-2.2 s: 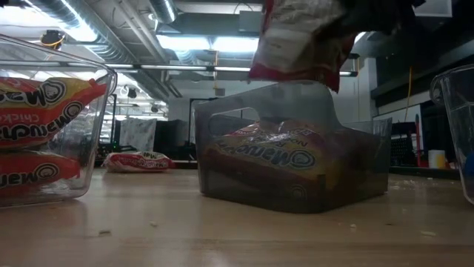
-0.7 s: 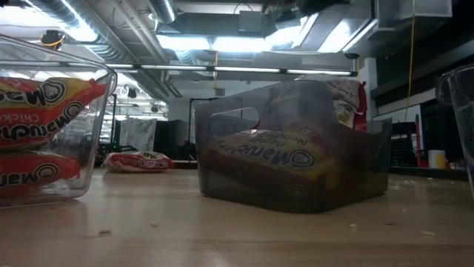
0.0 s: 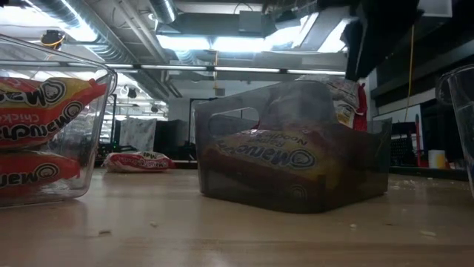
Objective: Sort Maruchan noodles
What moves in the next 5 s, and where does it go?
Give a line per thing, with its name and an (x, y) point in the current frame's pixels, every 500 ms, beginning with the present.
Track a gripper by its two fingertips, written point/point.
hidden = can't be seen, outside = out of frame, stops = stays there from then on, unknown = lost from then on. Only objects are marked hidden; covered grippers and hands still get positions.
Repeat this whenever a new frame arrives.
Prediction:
red Maruchan noodle packet: (314, 113) (314, 113) (314, 114) (314, 115) (311, 96) (312, 53) (291, 71) (290, 62) (288, 75) (296, 96) (307, 106)
robot's right gripper: (357, 72)/(348, 79) (353, 68)/(344, 77) (356, 87)/(348, 100) (342, 100)/(339, 103) (334, 78)/(334, 78) (332, 33)/(332, 33) (305, 35)/(305, 35) (297, 24)/(297, 24) (295, 33)/(295, 33) (305, 70)/(305, 69) (351, 104)/(336, 93)

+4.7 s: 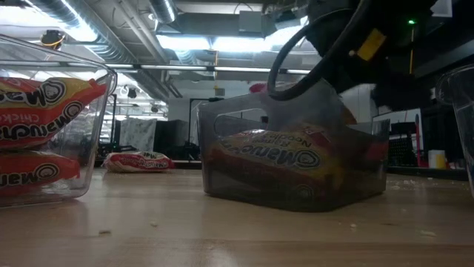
red Maruchan noodle packet: (301, 106) (311, 106) (320, 106) (319, 105) (317, 104) (319, 104) (320, 108) (321, 109) (317, 111) stops
gray translucent plastic bin: (293, 151) (293, 151) (293, 151) (294, 151) (295, 151) (295, 151) (295, 151) (295, 151) (289, 150) (284, 150) (284, 150)
red and yellow Maruchan noodle packet: (289, 159) (289, 159) (289, 159) (289, 159) (290, 159) (290, 159) (290, 159) (290, 159) (280, 158) (272, 158) (272, 158)
robot's left gripper: outside outside outside outside outside outside outside outside outside outside (125, 5)/outside
robot's right gripper: (322, 94)/(319, 91) (338, 74)/(318, 64) (325, 53)/(304, 50) (310, 105)/(291, 99) (296, 104)/(291, 100) (281, 89)/(281, 89) (259, 83)/(259, 81) (323, 32)/(324, 29) (327, 103)/(327, 99) (290, 36)/(290, 33) outside

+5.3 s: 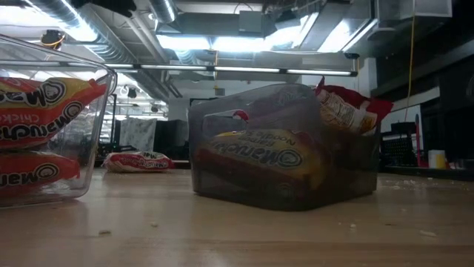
robot's left gripper: (134, 17)/(137, 12) (168, 57)/(170, 55) (167, 101)/(168, 100) (148, 120)/(148, 120) (163, 83)/(163, 81) (133, 108)/(135, 107) (142, 104)/(145, 102) (143, 118)/(146, 115) (134, 146)/(136, 153) (125, 160)/(126, 172) (124, 169)/(124, 170)
robot's right gripper: outside outside/(295, 1) (293, 49)/(292, 58) (291, 64)/(290, 72) (290, 62)/(288, 70) (282, 59)/(281, 68) stops

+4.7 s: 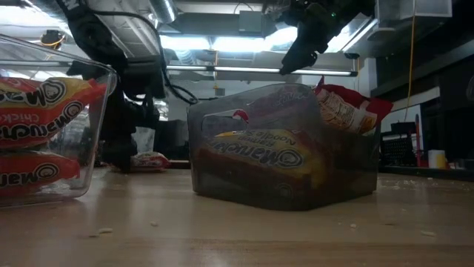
red Maruchan noodle packet: (136, 162) (133, 159) (163, 135) (178, 114) (193, 92) (201, 82) (206, 79) (212, 82) (228, 82) (249, 77) (257, 76)
robot's left gripper: (124, 164)/(125, 173) (126, 168)/(126, 168) (163, 119)/(163, 119) (183, 90)/(183, 90) (193, 69)/(193, 69) (195, 67)/(195, 67) (199, 64)/(199, 64) (200, 63)/(200, 63) (191, 58)/(192, 57) (181, 40)/(184, 38) (177, 45)/(181, 42)
robot's right gripper: (282, 60)/(281, 69) (282, 59)/(282, 69) (278, 56)/(278, 66) (246, 51)/(245, 57) (223, 47)/(226, 47) (218, 52)/(225, 50) (207, 64)/(218, 58) (214, 69)/(216, 67) (235, 72)/(236, 72) (260, 36)/(260, 35) (270, 26)/(270, 26)

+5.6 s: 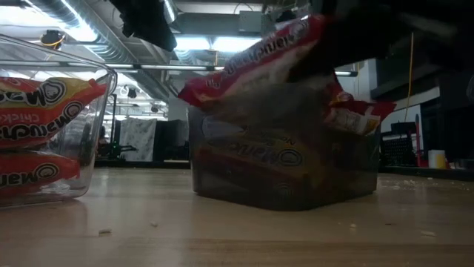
red Maruchan noodle packet: (265, 75) (267, 79) (268, 81) (266, 91) (265, 99) (265, 102) stops
robot's left gripper: (173, 49)/(177, 46) (173, 49)/(177, 46) (172, 44)/(175, 39) (163, 41)/(166, 36) (160, 45)/(163, 40) stops
robot's right gripper: (284, 71)/(283, 69) (329, 61)/(291, 55) outside (229, 82)/(224, 75) (238, 38)/(233, 40) (273, 59)/(260, 68) outside (301, 65)/(299, 60) (299, 142)/(299, 136) (304, 171)/(302, 160) (311, 168)/(311, 163)

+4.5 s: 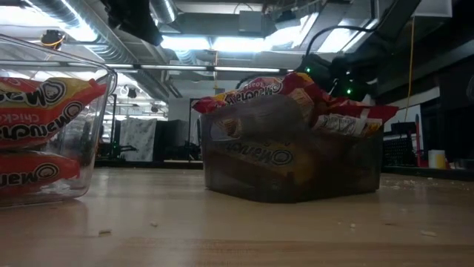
robot's left gripper: (160, 44)/(163, 42) (159, 44)/(163, 42) (160, 44)/(163, 42) (159, 45)/(162, 42) (154, 50)/(156, 47) (145, 51)/(147, 49) (130, 40)/(132, 36) (128, 38)/(131, 33) (128, 38)/(131, 33) (128, 38)/(131, 33) (121, 44)/(123, 39)
robot's right gripper: (304, 171)/(302, 160) (311, 168)/(311, 163) (298, 158)/(298, 158) (252, 99)/(252, 99) (217, 17)/(217, 17) outside outside outside outside outside outside

